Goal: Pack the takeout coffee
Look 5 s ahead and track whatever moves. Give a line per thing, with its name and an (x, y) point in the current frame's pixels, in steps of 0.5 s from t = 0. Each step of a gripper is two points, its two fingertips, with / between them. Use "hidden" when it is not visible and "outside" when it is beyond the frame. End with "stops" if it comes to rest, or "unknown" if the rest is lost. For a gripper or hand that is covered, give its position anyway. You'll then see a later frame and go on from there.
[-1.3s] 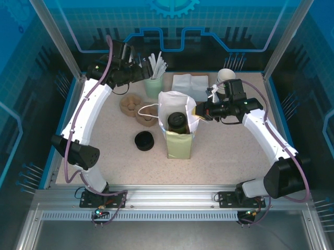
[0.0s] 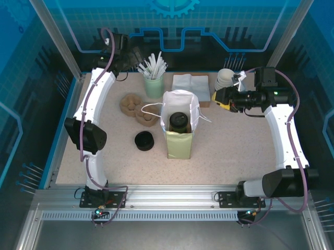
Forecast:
white wrapped straw: (158, 74) (158, 74) (158, 74) (158, 74) (158, 74) (158, 74) (158, 74) (158, 74) (156, 77) (152, 85) (152, 97)
robot's left gripper: (121, 64)/(137, 56) (123, 65)/(138, 56) (130, 70)/(144, 65) (145, 66)/(156, 67) (148, 70)/(158, 73) (151, 69)/(159, 71) (152, 72)/(158, 74) (153, 73)/(154, 73) (147, 55)/(148, 56) (126, 39)/(128, 39) (146, 91)/(146, 91)
robot's right gripper: (212, 99)/(217, 103) (211, 95)/(216, 100) (209, 101)/(214, 104) (213, 106)/(217, 107) (213, 111)/(218, 111) (214, 112)/(219, 112) (214, 113)/(219, 113) (214, 115)/(219, 115) (216, 118)/(221, 118) (216, 121)/(220, 121) (217, 121)/(222, 120)

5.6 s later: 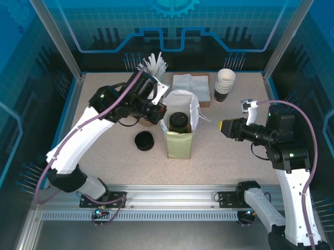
green paper bag: (180, 123) (180, 123) (180, 123) (180, 123) (180, 123) (178, 123) (173, 124) (168, 124) stops
coffee cup with black lid: (178, 122) (178, 122) (178, 122) (178, 122) (178, 122) (178, 122) (174, 123) (170, 123) stops
white wrapped straw: (165, 123) (165, 121) (162, 118) (165, 118) (169, 121) (166, 121) (163, 122) (159, 122) stops
robot's left gripper: (164, 113)/(164, 113) (157, 109)/(170, 114) (146, 107)/(159, 108) (151, 108)/(165, 109) (158, 111)/(168, 112) (159, 110)/(160, 111) (155, 110)/(156, 110) (147, 109)/(153, 110) (148, 110)/(160, 110) (146, 102)/(160, 103) (137, 100)/(151, 100)
robot's right gripper: (219, 123)/(224, 122) (219, 121)/(224, 121) (219, 121)/(225, 121) (219, 123)/(223, 122) (218, 123)/(222, 123) (217, 121)/(221, 121) (210, 99)/(214, 101) (192, 89)/(198, 91) (187, 84)/(194, 85) (186, 89)/(196, 89) (185, 89)/(195, 89)

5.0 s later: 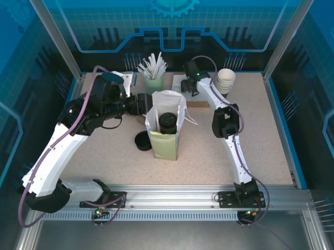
white napkin: (190, 87) (190, 86) (190, 77) (187, 65) (174, 69) (161, 91) (163, 100) (164, 109) (166, 114) (167, 119) (167, 120)
robot's left gripper: (137, 100)/(151, 100) (134, 101)/(148, 101) (134, 102)/(148, 102) (133, 105)/(148, 105) (136, 109)/(150, 109) (136, 113)/(150, 111) (140, 111)/(152, 110) (141, 111)/(153, 109) (142, 113)/(154, 111) (145, 111)/(157, 109) (138, 100)/(150, 97)
robot's right gripper: (185, 89)/(195, 89) (188, 90)/(192, 90) (189, 82)/(190, 82) (192, 64)/(193, 64) (184, 64)/(184, 64) (166, 93)/(166, 94) (164, 102)/(164, 102) (169, 112)/(169, 112) (172, 118)/(173, 118) (166, 110)/(175, 110) (171, 96)/(181, 95)

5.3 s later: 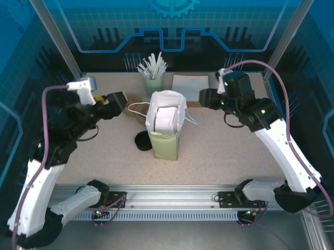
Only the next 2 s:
robot's left gripper: (107, 97)/(124, 93) (93, 120)/(114, 116) (97, 127)/(115, 123) (105, 120)/(122, 117) (106, 118)/(123, 116)
robot's right gripper: (202, 95)/(213, 95) (226, 120)/(246, 122) (225, 120)/(243, 122) (219, 117)/(237, 116) (219, 116)/(237, 115)

